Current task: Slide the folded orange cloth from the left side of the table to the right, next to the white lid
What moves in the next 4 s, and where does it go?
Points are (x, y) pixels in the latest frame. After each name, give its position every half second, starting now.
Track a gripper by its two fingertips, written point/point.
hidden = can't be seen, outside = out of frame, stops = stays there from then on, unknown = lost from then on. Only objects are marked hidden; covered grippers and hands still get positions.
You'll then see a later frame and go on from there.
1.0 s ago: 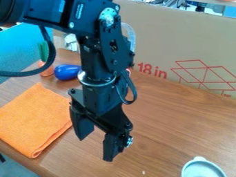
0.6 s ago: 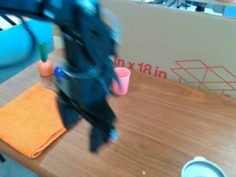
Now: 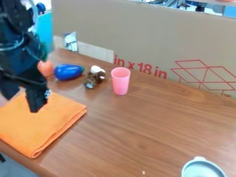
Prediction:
folded orange cloth: (34, 119) (34, 119) (34, 119) (34, 119) (41, 123) (68, 136) (114, 147) (121, 150) (117, 162)
black robot gripper: (8, 99)/(34, 112) (6, 101)/(27, 111) (3, 107)/(25, 117) (1, 113)/(22, 123) (7, 122)/(29, 131) (33, 137)/(57, 146) (79, 147)/(103, 156) (85, 149)/(111, 158) (71, 154)/(101, 162)

